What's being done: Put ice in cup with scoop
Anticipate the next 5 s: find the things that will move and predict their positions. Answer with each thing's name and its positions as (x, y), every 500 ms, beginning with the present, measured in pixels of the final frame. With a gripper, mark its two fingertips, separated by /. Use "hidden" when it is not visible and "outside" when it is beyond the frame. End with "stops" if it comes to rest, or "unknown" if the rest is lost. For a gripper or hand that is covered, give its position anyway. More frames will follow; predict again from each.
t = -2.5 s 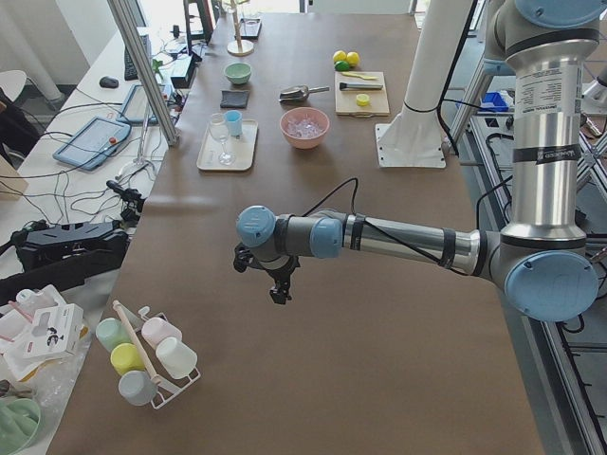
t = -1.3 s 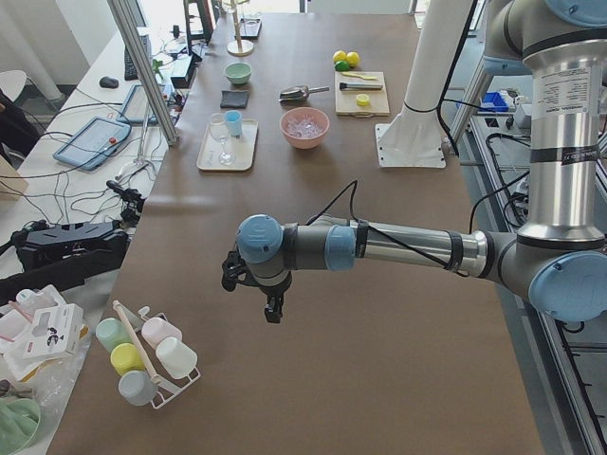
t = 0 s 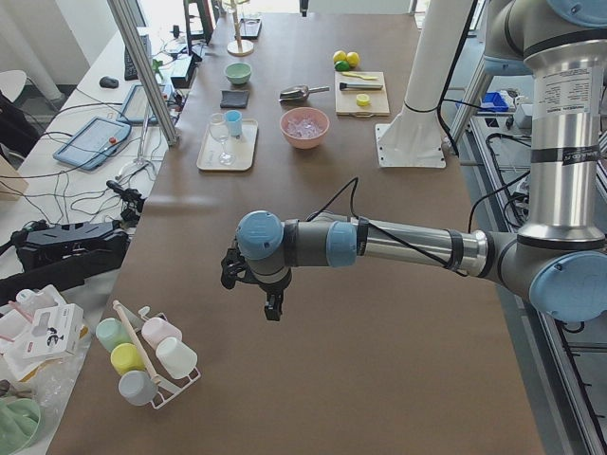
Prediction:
robot's left gripper: (277, 312)/(282, 278) (280, 314)/(284, 280) (283, 320)/(284, 286) (279, 325)/(281, 291) (262, 289)/(273, 260) (260, 229)/(280, 211) (282, 185)/(305, 175) (289, 164)/(313, 161) (303, 156)/(326, 157) (290, 155)/(312, 157) (293, 155)/(314, 155)
robot's right gripper: (306, 17)/(307, 10) (308, 38)/(311, 31) (316, 59)/(318, 50) (323, 77)/(325, 67) (326, 87)/(325, 77) (322, 96)/(321, 85) (322, 96)/(321, 86) (322, 96)/(321, 89) stops

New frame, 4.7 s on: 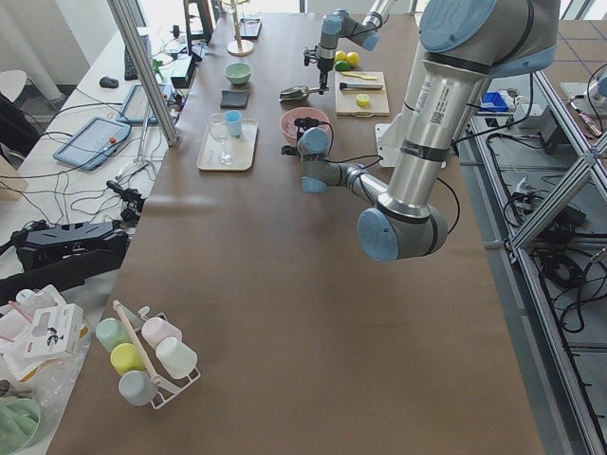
metal scoop: (299, 93) (294, 85) (288, 78) (283, 71) (276, 67) (270, 63) (272, 61) (275, 60) (288, 67) (300, 74) (312, 81)
robot's right gripper: (321, 95)/(321, 92) (322, 93)/(322, 91) (324, 79)/(323, 76) (308, 69)/(307, 67) (295, 60)/(293, 57) (293, 55)/(290, 53) (292, 49)/(289, 48) (293, 46)/(290, 44) (300, 53)/(296, 52) (315, 54)/(311, 53) (324, 55)/(320, 55)

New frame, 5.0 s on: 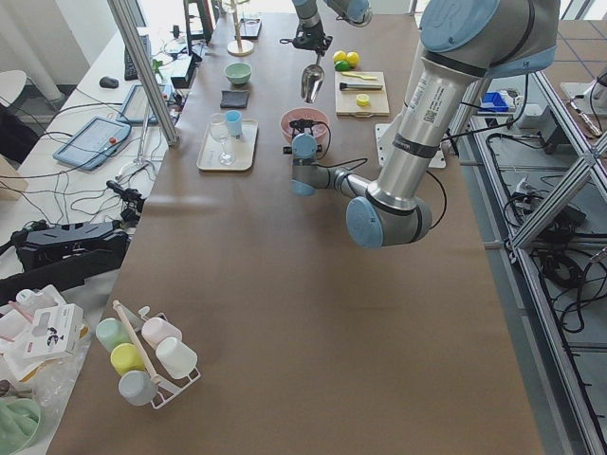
metal scoop: (312, 81) (310, 85) (308, 89) (311, 93) (314, 98) (314, 102) (314, 104) (313, 106) (313, 108) (310, 111) (309, 112)
robot's right gripper: (324, 55)/(320, 54) (322, 58)/(318, 57) (322, 63)/(318, 62) (324, 70)/(320, 68) (328, 73)/(324, 72) (329, 75)/(325, 74) (328, 78)/(324, 77) (329, 80)/(325, 79) (327, 84)/(323, 82) (325, 88)/(321, 86) (323, 91)/(319, 90)

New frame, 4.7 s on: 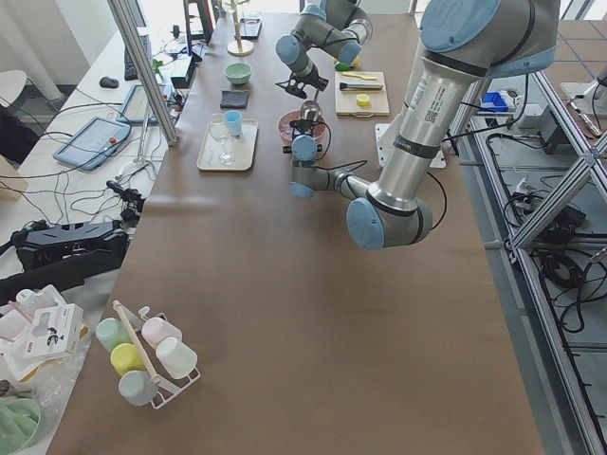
robot's right gripper: (324, 89)/(320, 88) (323, 91)/(318, 90) (322, 94)/(318, 93) (322, 96)/(318, 95) (322, 98)/(318, 96) (320, 101)/(315, 100) (317, 104)/(313, 103) (317, 105)/(312, 105) (317, 106)/(313, 105) (318, 104)/(313, 103) (319, 101)/(315, 100)

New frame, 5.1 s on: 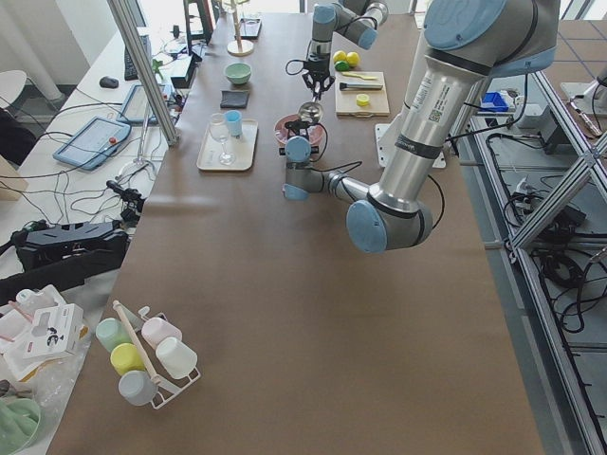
metal scoop: (311, 111) (310, 102) (308, 94) (297, 90) (284, 86) (273, 83) (266, 82) (259, 88) (253, 93) (252, 96) (251, 98)
robot's left gripper: (287, 152)/(309, 151) (286, 152)/(307, 151) (281, 154)/(303, 154) (273, 167)/(295, 164) (269, 187)/(293, 180) (265, 229)/(286, 215) (262, 278)/(280, 257) (274, 317)/(285, 287) (276, 319)/(281, 286) (273, 314)/(278, 281) (271, 313)/(276, 279)
robot's right gripper: (320, 100)/(315, 99) (322, 94)/(317, 93) (318, 88)/(313, 87) (311, 87)/(306, 86) (302, 81)/(297, 80) (295, 76)/(291, 75) (290, 73)/(287, 72) (286, 76)/(283, 75) (277, 81)/(274, 79) stops

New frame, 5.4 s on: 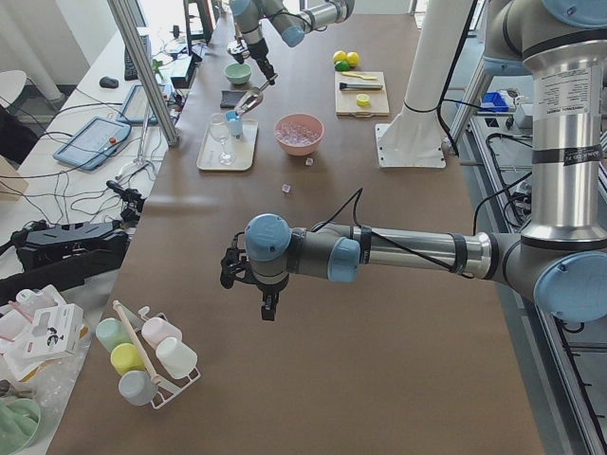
metal scoop: (250, 100) (250, 100) (255, 92) (262, 83) (271, 72) (280, 61) (288, 60) (295, 64) (295, 75) (296, 85) (299, 87)
robot's left gripper: (270, 312)/(276, 278) (270, 311)/(275, 278) (269, 313)/(274, 279) (270, 315)/(275, 282) (270, 318)/(274, 284) (271, 319)/(275, 285) (275, 326)/(277, 292) stops
robot's right gripper: (274, 84)/(272, 83) (274, 84)/(272, 83) (275, 82)/(273, 81) (288, 67)/(285, 66) (300, 56)/(297, 54) (307, 50)/(306, 48) (310, 56)/(310, 53) (320, 64)/(320, 62) (320, 77)/(320, 75) (320, 87)/(320, 84) (322, 90)/(322, 88)

